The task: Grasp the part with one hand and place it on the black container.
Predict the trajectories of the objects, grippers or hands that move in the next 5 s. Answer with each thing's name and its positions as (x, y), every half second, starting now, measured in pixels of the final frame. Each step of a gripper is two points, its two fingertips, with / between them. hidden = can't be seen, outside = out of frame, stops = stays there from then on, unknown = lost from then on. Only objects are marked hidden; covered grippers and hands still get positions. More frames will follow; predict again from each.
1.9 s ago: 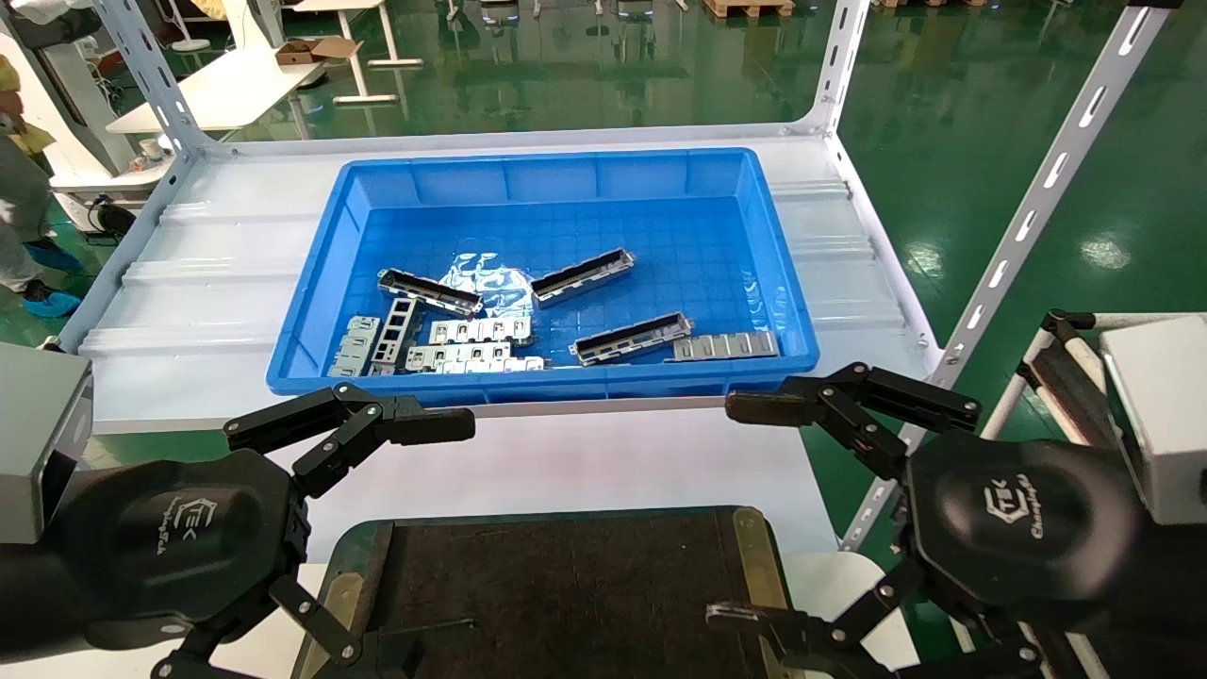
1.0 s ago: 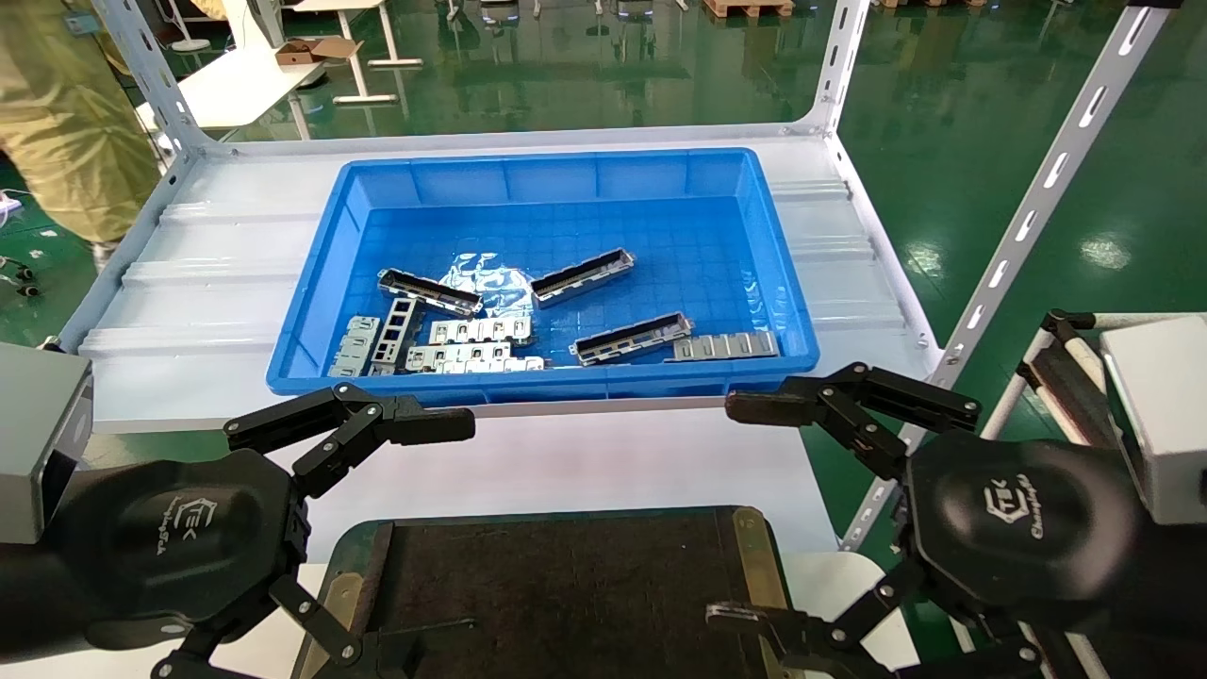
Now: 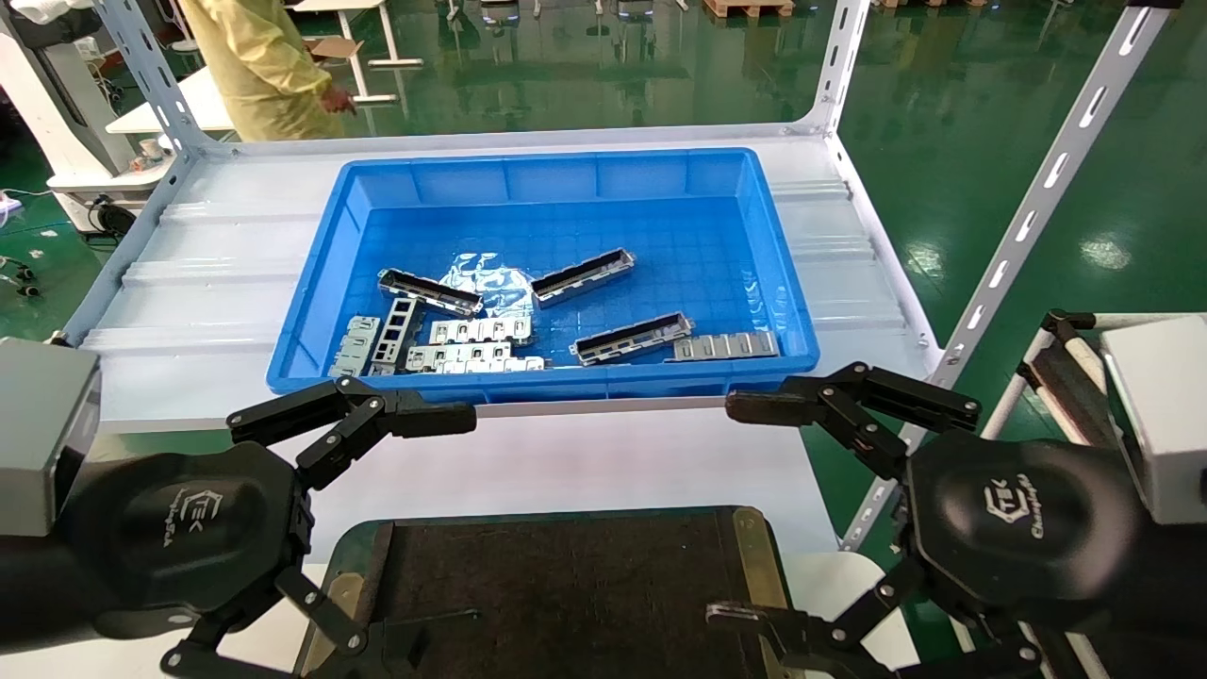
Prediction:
silver metal part: (583, 275) (583, 275) (583, 275) (583, 275) (583, 275) (583, 275) (583, 275) (582, 265) (581, 239) (580, 214) (589, 252)
robot's left gripper: (426, 577)/(428, 410) (498, 459)/(475, 340) (559, 332)/(519, 252) (595, 264)/(549, 204) (597, 260)/(549, 207) (586, 278)/(539, 228) (576, 284)/(526, 239) (569, 287)/(523, 248) (563, 282)/(534, 258) (559, 250)/(545, 239) (580, 194)/(567, 181)
robot's right gripper: (751, 600)/(759, 435) (752, 600)/(759, 435) (752, 600)/(759, 435) (752, 600)/(759, 435) (752, 600)/(759, 435) (752, 600)/(759, 435) (751, 600)/(759, 435) (743, 587)/(751, 443) (728, 552)/(734, 465) (722, 519)/(724, 493) (722, 509)/(722, 501)

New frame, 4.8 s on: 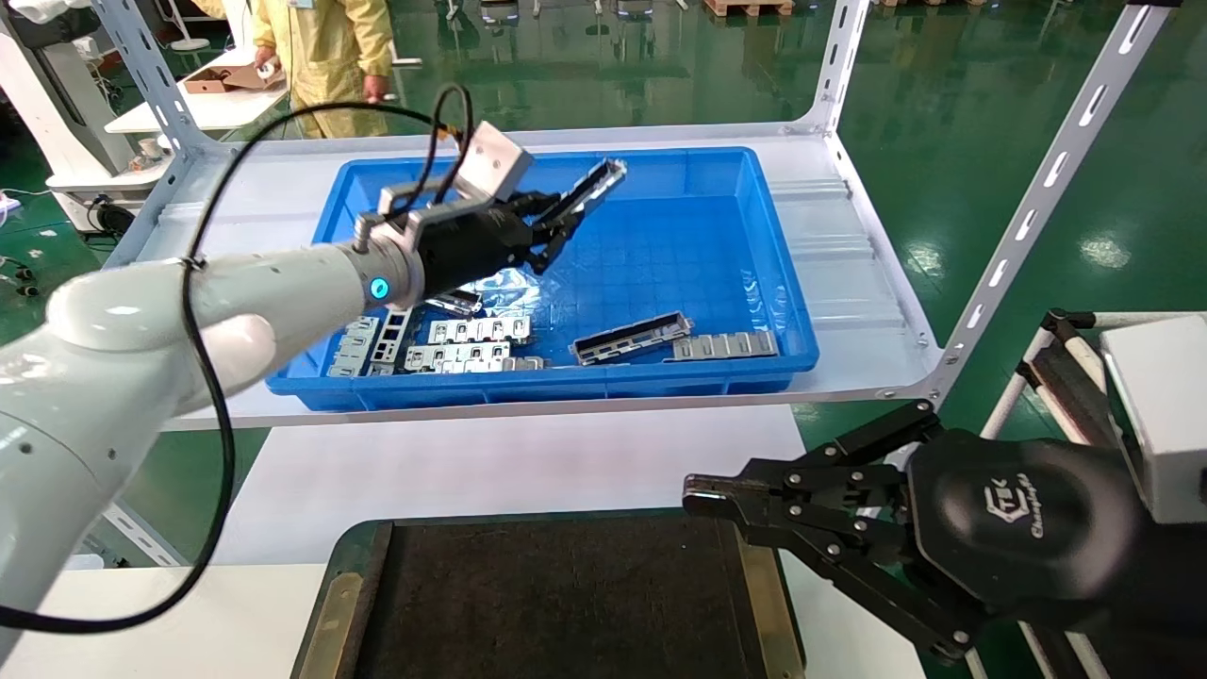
silver metal part: (579, 198) (603, 333) (627, 467) (638, 579) (596, 591) (574, 568) (568, 565) (562, 570) (562, 574) (562, 579) (568, 585)
robot's left gripper: (567, 209)/(554, 197) (593, 224)/(583, 206) (604, 410)/(597, 388) (598, 579)/(589, 559) (575, 600)/(561, 589) (560, 584)/(545, 580) (556, 583)/(541, 581) (551, 589)/(535, 588) (551, 596)/(535, 595) (550, 602)/(533, 601) (555, 584)/(525, 580)

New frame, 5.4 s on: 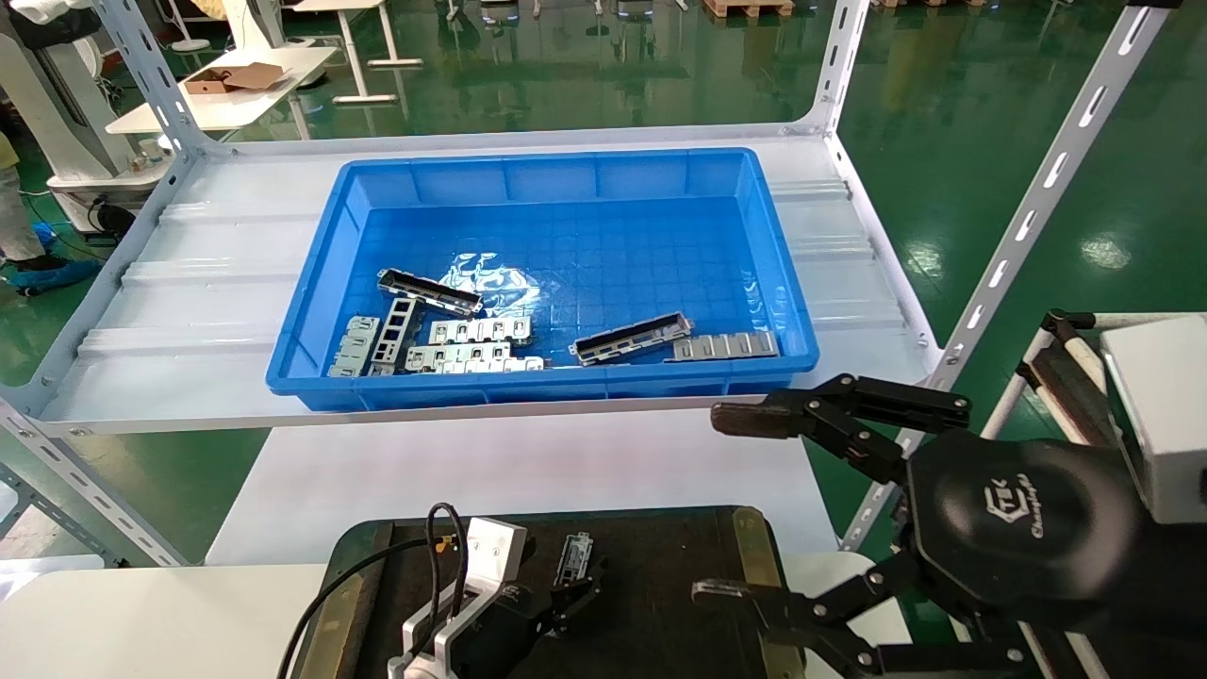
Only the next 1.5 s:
robot's left gripper: (570, 564)/(525, 549) (573, 576)/(519, 539) (542, 591)/(495, 534) (496, 616)/(463, 539)
robot's right gripper: (732, 564)/(739, 457) (747, 593)/(754, 439) stops

